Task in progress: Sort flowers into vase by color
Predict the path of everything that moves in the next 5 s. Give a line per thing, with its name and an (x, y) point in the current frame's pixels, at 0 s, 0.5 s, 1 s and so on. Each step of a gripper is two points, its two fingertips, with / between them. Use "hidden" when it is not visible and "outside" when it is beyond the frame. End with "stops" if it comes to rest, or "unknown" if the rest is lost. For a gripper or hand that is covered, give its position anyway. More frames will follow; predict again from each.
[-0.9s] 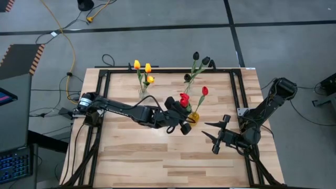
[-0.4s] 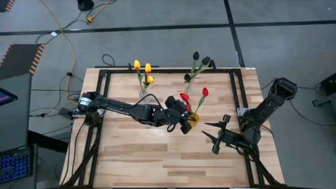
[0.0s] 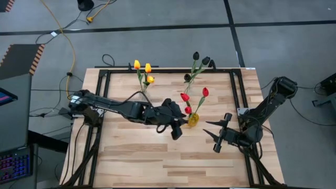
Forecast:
robot's left gripper: (187, 116)/(188, 121) (171, 118)/(172, 122) (169, 108)/(169, 108) (161, 98)/(161, 98) (141, 100)/(141, 100) (131, 102)/(131, 103) (130, 104)/(130, 104) (131, 106)/(131, 106) (132, 104)/(132, 104) stops
robot's right gripper: (203, 129)/(206, 122) (208, 111)/(209, 110) (206, 102)/(206, 102) (211, 101)/(211, 101) (214, 104)/(214, 104) (211, 107)/(211, 107) stops

